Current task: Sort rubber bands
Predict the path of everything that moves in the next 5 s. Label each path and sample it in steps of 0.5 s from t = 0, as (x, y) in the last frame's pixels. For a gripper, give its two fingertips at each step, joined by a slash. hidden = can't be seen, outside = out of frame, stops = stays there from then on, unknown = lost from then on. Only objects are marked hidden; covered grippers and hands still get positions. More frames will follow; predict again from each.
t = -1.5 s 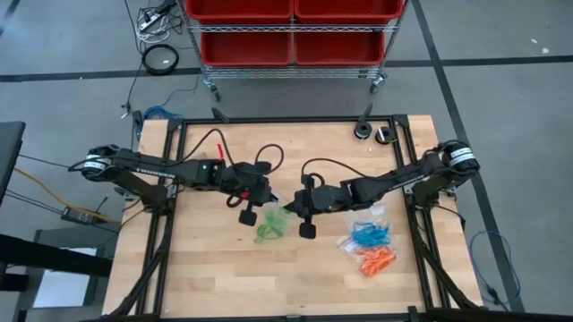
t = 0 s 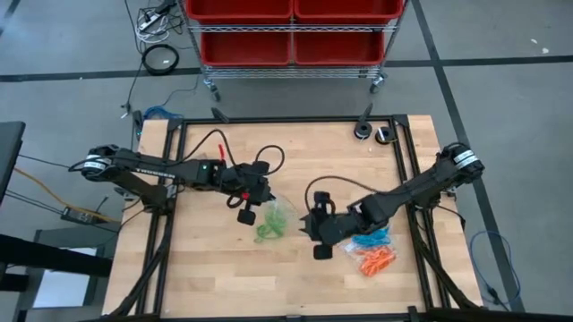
clear zip bag of green rubber bands: (278, 213) (276, 208) (274, 204) (271, 199) (273, 201) (274, 205) (275, 207) stops
green rubber band: (281, 228) (281, 228) (281, 228) (281, 228) (295, 218) (306, 219) (302, 215) (293, 202) (286, 195) (284, 206) (280, 213)
green rubber band: (278, 231) (278, 231) (278, 231) (278, 231) (297, 222) (303, 224) (298, 228) stops
robot's left gripper: (276, 198)/(275, 199) (269, 192)/(269, 193) (266, 191)/(266, 192) (265, 187)/(265, 188) (265, 189)/(265, 190) (265, 193)/(265, 193) (265, 194)/(265, 194) (266, 195)/(266, 196) (272, 195)/(272, 195) stops
robot's right gripper: (300, 228)/(300, 221) (294, 227)/(294, 221) (277, 233)/(277, 227) (290, 224)/(290, 224) (299, 213)/(299, 213) (310, 215)/(310, 215) (297, 209)/(297, 209) (290, 184)/(290, 184) (288, 189)/(288, 189) (290, 196)/(290, 194) (292, 208)/(294, 199)

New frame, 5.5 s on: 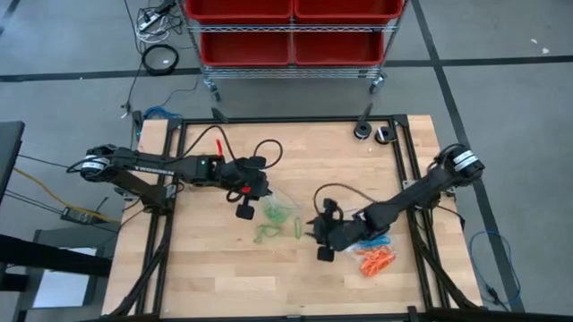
green rubber band: (298, 228) (297, 228) (292, 221) (287, 214) (285, 206) (284, 200) (284, 202) (285, 203) (285, 204) stops
robot's right gripper: (306, 233)/(307, 224) (297, 240)/(297, 233) (298, 244)/(298, 244) (288, 216)/(288, 216) (283, 203)/(283, 203) (281, 202)/(281, 202) (281, 203)/(281, 203) (281, 204)/(281, 204) (284, 202)/(284, 202) (288, 202)/(288, 202) (291, 206)/(292, 202)

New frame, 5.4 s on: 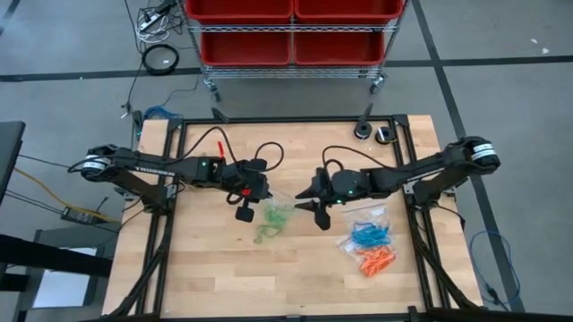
clear zip bag of green rubber bands: (278, 210) (274, 203) (270, 194) (265, 188) (258, 203) (256, 223) (255, 227) (258, 226) (262, 221) (266, 215) (268, 210)
green rubber band: (276, 216) (271, 207) (267, 198) (263, 194) (256, 212) (254, 232) (254, 237) (256, 236) (261, 228) (265, 220) (267, 214)
green rubber band: (283, 210) (278, 205) (273, 198) (268, 194) (259, 211) (257, 231) (257, 236) (259, 235) (263, 228) (267, 220) (269, 215)
green rubber band: (272, 231) (272, 231) (272, 231) (272, 231) (270, 230) (270, 229) (268, 209) (269, 206) (270, 210) (271, 215) (270, 215)
green rubber band: (261, 234) (261, 234) (261, 234) (261, 234) (261, 234) (261, 236) (263, 242) (263, 242) (266, 240) (271, 239) (272, 238)
robot's left gripper: (272, 196)/(272, 197) (272, 196)/(272, 196) (270, 184)/(270, 185) (262, 173)/(262, 174) (249, 186)/(249, 186) (247, 203)/(247, 203) (248, 207)/(248, 207) (251, 206)/(251, 207) (258, 203)/(257, 203) (263, 198)/(263, 198) (263, 196)/(263, 196)
robot's right gripper: (295, 206)/(296, 198) (297, 235)/(296, 227) (284, 233)/(284, 227) (283, 232)/(283, 226) (277, 230)/(277, 228) (274, 231)/(274, 231) (272, 214)/(272, 214) (274, 205)/(274, 205) (275, 210)/(275, 210) (275, 213)/(275, 213) (278, 210)/(279, 202)

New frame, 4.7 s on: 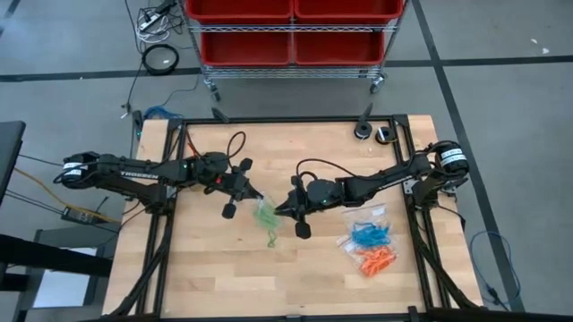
clear zip bag of green rubber bands: (268, 213) (268, 208) (263, 214) (262, 215) (259, 215) (257, 215) (261, 210) (261, 206) (258, 206) (256, 204) (262, 195)
green rubber band: (267, 216) (267, 213) (262, 224) (261, 224) (260, 225) (258, 225) (261, 221) (263, 216) (257, 214) (254, 212) (259, 205)
green rubber band: (269, 217) (269, 214) (265, 224) (264, 224) (262, 225) (261, 225) (263, 221) (265, 216) (258, 214) (256, 212) (261, 205)
green rubber band: (271, 217) (269, 214) (265, 221) (264, 222) (262, 222) (261, 223) (262, 219) (264, 215) (257, 212) (255, 211) (260, 203)
green rubber band: (272, 238) (272, 238) (272, 238) (272, 239) (270, 244) (269, 249) (251, 246) stops
robot's left gripper: (263, 198)/(263, 198) (263, 195)/(263, 195) (256, 197)/(256, 197) (255, 197)/(255, 197) (256, 197)/(256, 198) (256, 198)/(256, 199) (259, 200)/(259, 200) (258, 190)/(258, 191) (259, 190)/(259, 190) (259, 189)/(259, 190) (256, 175)/(256, 176)
robot's right gripper: (275, 213)/(275, 211) (283, 210)/(283, 203) (279, 248)/(278, 241) (274, 242)/(273, 235) (273, 242)/(272, 241) (277, 244)/(277, 244) (270, 220)/(270, 220) (266, 246)/(265, 242) (261, 252)/(258, 243) (258, 251)/(255, 238) (255, 258)/(252, 244)

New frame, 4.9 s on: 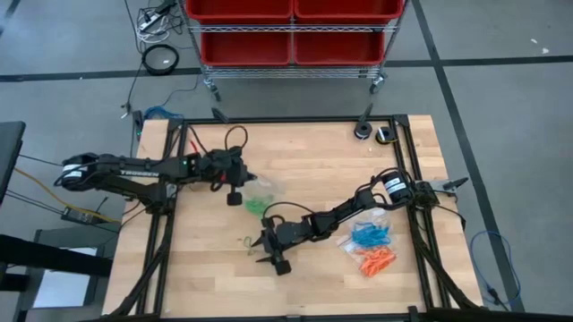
clear zip bag of green rubber bands: (261, 196) (263, 192) (263, 193) (264, 195) (263, 199) (263, 219) (264, 225) (266, 233) (269, 222) (274, 223) (268, 222)
green rubber band: (259, 206) (259, 202) (260, 203) (262, 203) (261, 208) (263, 231) (263, 236) (264, 241) (268, 223) (273, 226) (266, 226)
green rubber band: (261, 206) (261, 202) (262, 203) (264, 203) (262, 208) (265, 231) (265, 236) (266, 241) (269, 224) (275, 226) (268, 226)
green rubber band: (260, 204) (260, 200) (261, 201) (263, 201) (261, 207) (264, 229) (264, 234) (265, 240) (269, 222) (274, 224) (267, 224)
green rubber band: (248, 245) (248, 245) (245, 244) (244, 243) (252, 231) (269, 193) (271, 211) (271, 220) (272, 221) (275, 222) (268, 223)
robot's left gripper: (257, 179)/(257, 180) (256, 175)/(256, 175) (257, 177)/(257, 178) (256, 179)/(256, 180) (255, 183)/(255, 184) (256, 201)/(256, 202) (257, 208)/(256, 209) (258, 217)/(258, 217) (266, 211)/(266, 212) stops
robot's right gripper: (256, 260)/(252, 247) (255, 252)/(252, 239) (247, 255)/(245, 243) (248, 247)/(248, 246) (257, 234)/(257, 234) (274, 198)/(274, 198) (275, 216)/(275, 216) (275, 222)/(275, 222) (273, 227)/(273, 227) (279, 221)/(279, 217) (284, 211)/(284, 201)

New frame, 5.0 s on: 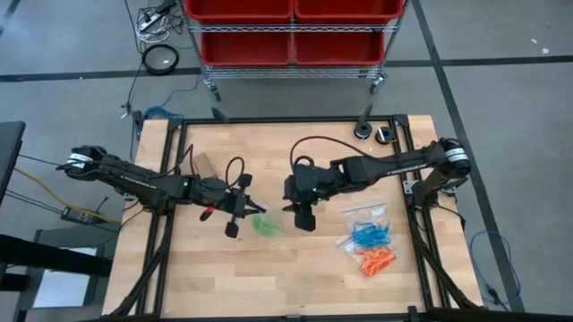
clear zip bag of green rubber bands: (268, 222) (271, 215) (276, 204) (283, 186) (285, 175) (291, 174) (293, 171) (294, 166) (295, 168) stops
green rubber band: (266, 226) (269, 219) (274, 208) (281, 192) (282, 180) (288, 181) (290, 178) (290, 173) (293, 174) (287, 178) (289, 179)
green rubber band: (268, 226) (271, 219) (276, 208) (283, 192) (284, 180) (290, 181) (292, 178) (292, 173) (295, 174) (289, 178) (291, 179)
green rubber band: (267, 224) (270, 217) (275, 206) (282, 190) (283, 178) (289, 179) (291, 176) (291, 172) (294, 174) (288, 176) (290, 177)
green rubber band: (268, 223) (271, 217) (276, 206) (283, 189) (284, 178) (290, 178) (291, 175) (292, 171) (294, 173) (289, 176) (291, 177)
robot's left gripper: (266, 211)/(266, 212) (269, 206)/(269, 207) (273, 194)/(273, 195) (278, 172)/(278, 173) (284, 162)/(284, 163) stops
robot's right gripper: (284, 211)/(284, 201) (290, 229)/(292, 220) (309, 215)/(312, 209) (299, 193)/(300, 187) (298, 186)/(298, 179) (304, 185)/(304, 179) (306, 193)/(306, 187) (306, 184)/(306, 178) (309, 181)/(310, 174) stops

